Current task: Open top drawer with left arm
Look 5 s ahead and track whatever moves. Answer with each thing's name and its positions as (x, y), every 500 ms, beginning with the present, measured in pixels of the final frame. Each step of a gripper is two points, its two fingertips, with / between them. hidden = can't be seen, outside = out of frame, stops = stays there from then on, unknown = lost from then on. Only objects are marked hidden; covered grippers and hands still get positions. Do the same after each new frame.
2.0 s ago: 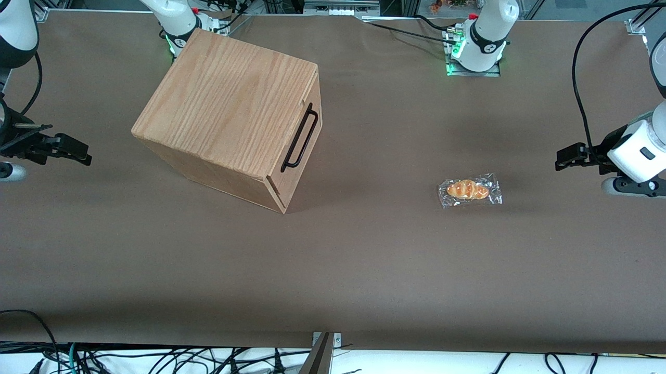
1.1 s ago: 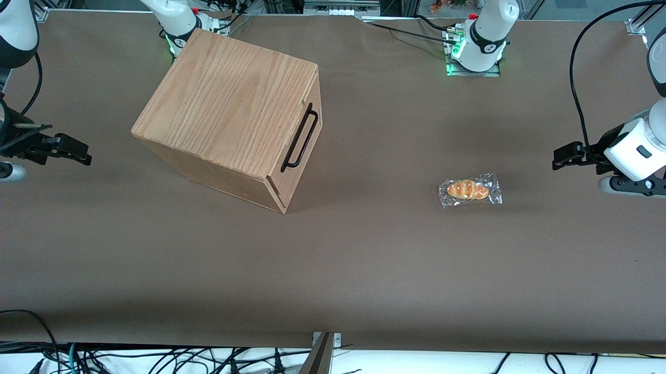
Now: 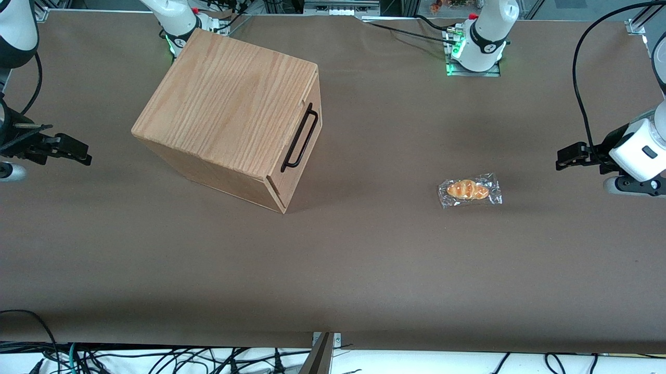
gripper: (559, 166)/(600, 169) (554, 166)/(595, 169) (512, 162)/(551, 165) (462, 149)/(501, 153) (422, 137)/(459, 139) (370, 128)/(406, 127) (340, 130)/(375, 129) (321, 133)/(355, 134) (310, 136)/(343, 138) (304, 134)/(337, 136) (303, 136)/(336, 138)

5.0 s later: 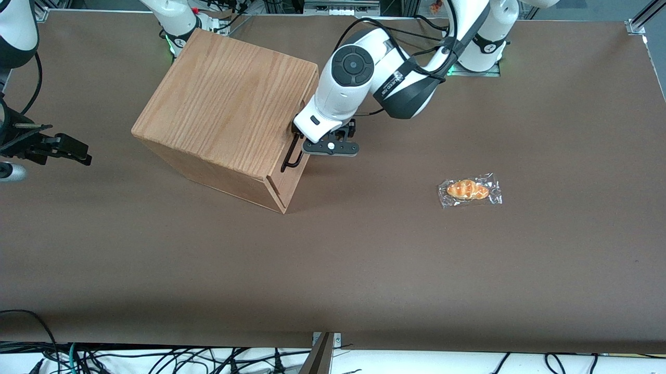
wooden top drawer with black handle: (251, 122) (251, 122) (251, 122) (251, 122) (251, 122) (258, 124) (267, 127) (277, 131) (285, 133) (288, 135) (291, 136)
gripper: (303, 136)/(335, 138) (302, 137)/(334, 139) (302, 138)/(334, 140) (303, 139)/(335, 141) (304, 141)/(336, 142) (311, 146)/(343, 146) (319, 149)/(350, 149) (331, 155)/(363, 153) (337, 158)/(369, 154) (340, 159)/(372, 155) (344, 160)/(376, 156)

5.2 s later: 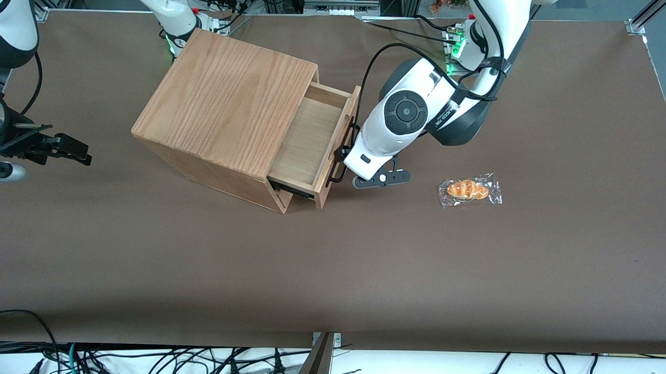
wooden top drawer with black handle: (292, 136) (302, 139) (306, 140) (310, 142) stops
gripper: (345, 160)/(377, 156) (353, 163)/(386, 159) (358, 164)/(390, 160) (364, 166)/(396, 163) (370, 161)/(404, 157) (405, 167)/(439, 160) (453, 177)/(488, 171) (508, 187)/(544, 187) (552, 195)/(591, 198) (569, 201)/(611, 207) (561, 201)/(601, 206)

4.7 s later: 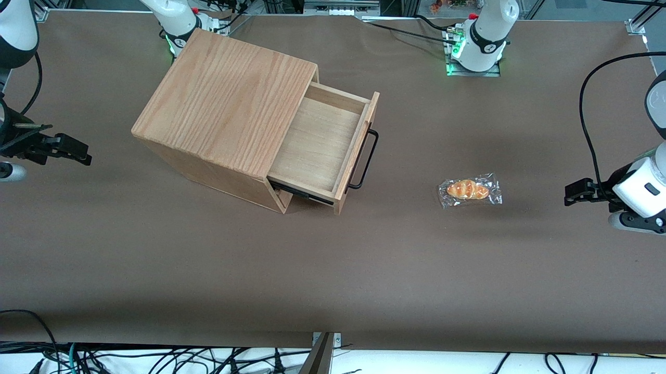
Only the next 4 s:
gripper: (568, 202)/(610, 207) (552, 202)/(591, 207) (553, 199)/(592, 203) (557, 181)/(597, 186) (557, 177)/(596, 182) (561, 177)/(601, 181) (567, 172)/(608, 176) stops

